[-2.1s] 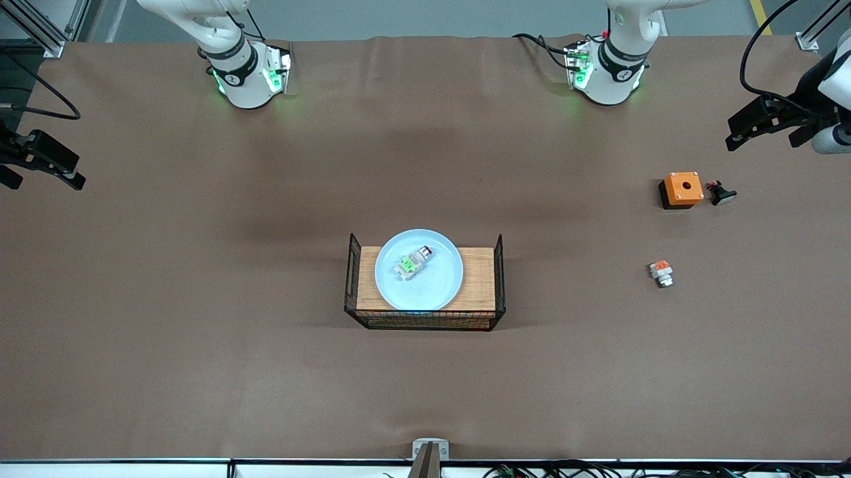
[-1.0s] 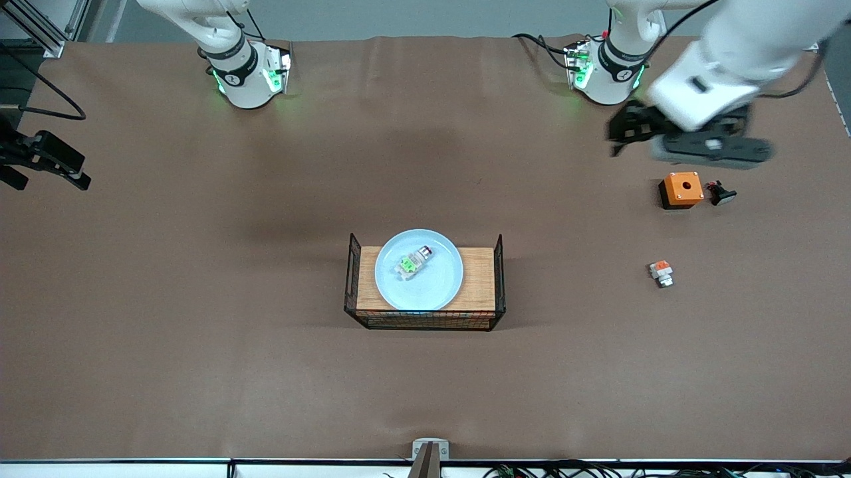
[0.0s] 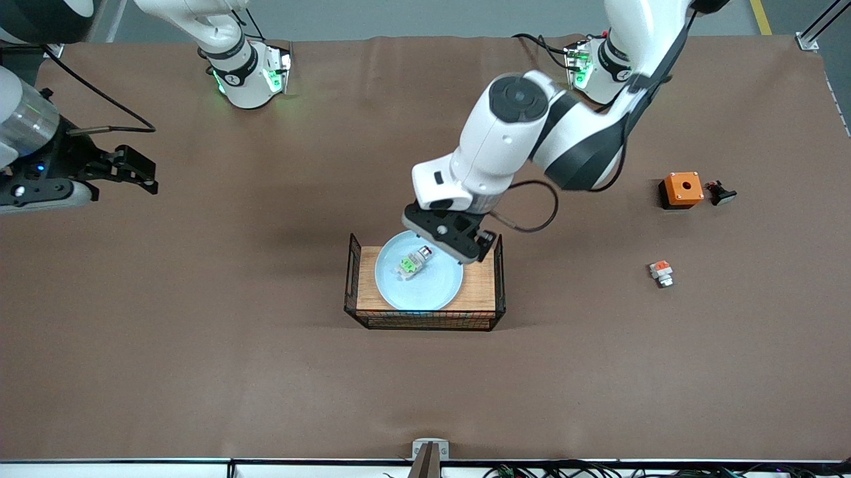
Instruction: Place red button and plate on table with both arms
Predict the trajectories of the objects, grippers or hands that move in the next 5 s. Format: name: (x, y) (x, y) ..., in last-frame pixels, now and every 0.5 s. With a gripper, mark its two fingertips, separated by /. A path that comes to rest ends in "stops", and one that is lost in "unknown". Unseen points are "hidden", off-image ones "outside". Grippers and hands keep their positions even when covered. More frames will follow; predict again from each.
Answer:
white and green push button: (414, 263) hidden hidden hidden hidden hidden (701, 282) (713, 300) (704, 303) stops
robot's left gripper: (420, 235)/(458, 260) (404, 252)/(434, 277) (394, 250)/(420, 271) (392, 253)/(406, 265) (440, 233)/(459, 244) (589, 252)/(614, 257) (686, 288)/(708, 288) (716, 305)/(732, 304) (692, 312)/(707, 312) (706, 315)/(743, 315) (748, 267)/(800, 262)
robot's right gripper: (100, 195)/(155, 189) (135, 182)/(188, 177) (173, 175)/(223, 183) (203, 173)/(251, 184) (258, 151)/(299, 175) (348, 141)/(369, 176) (398, 177)/(409, 213) (408, 202)/(415, 238) (412, 212)/(414, 247) (416, 222)/(416, 251) (418, 233)/(418, 244)

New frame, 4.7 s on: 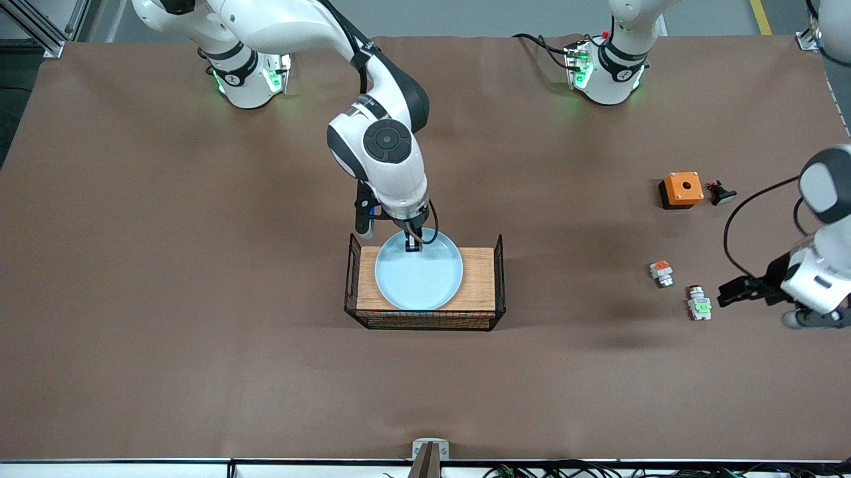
light blue plate: (419, 270) (423, 273) (425, 275) (407, 250) (342, 242) (265, 238) (208, 249) (191, 269) (199, 278) (203, 280) (205, 281)
robot's left gripper: (724, 301)/(768, 299) (756, 238)/(811, 232) (760, 206)/(820, 198) (761, 165)/(822, 155) (759, 158)/(817, 149) (758, 161)/(817, 151) (750, 171)/(808, 163) (740, 175)/(797, 167) (740, 181)/(797, 174) stops
robot's right gripper: (418, 229)/(418, 248) (421, 235)/(421, 239) (423, 236)/(423, 238) (406, 209)/(406, 211) (341, 177)/(341, 179) (233, 191)/(234, 192) (159, 232)/(161, 232) (146, 268)/(148, 268) (158, 280)/(160, 280) (166, 285)/(168, 284) (160, 288)/(176, 285)

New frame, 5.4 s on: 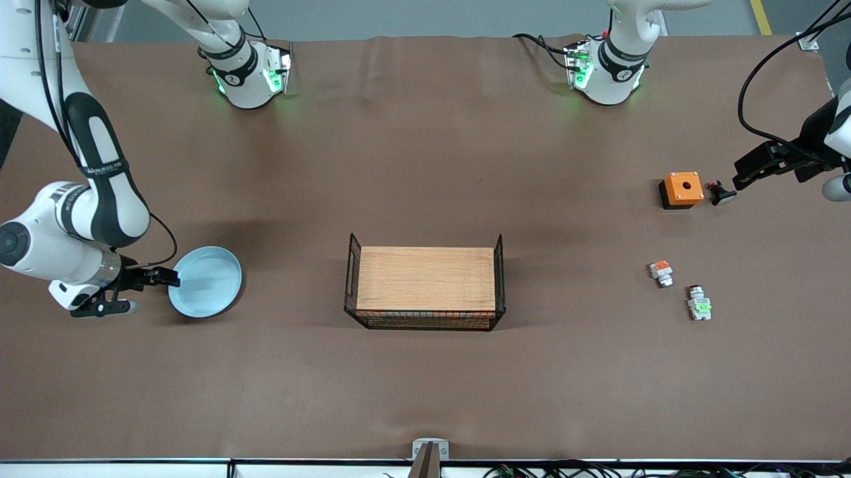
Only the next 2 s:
robot's left gripper: (738, 185)/(795, 178) (740, 188)/(796, 181) (738, 189)/(795, 182) (721, 183)/(777, 178) (709, 168)/(765, 164)
robot's right gripper: (142, 286)/(175, 283) (142, 260)/(179, 264) (113, 225)/(155, 228) (69, 186)/(118, 189) (58, 184)/(108, 188)

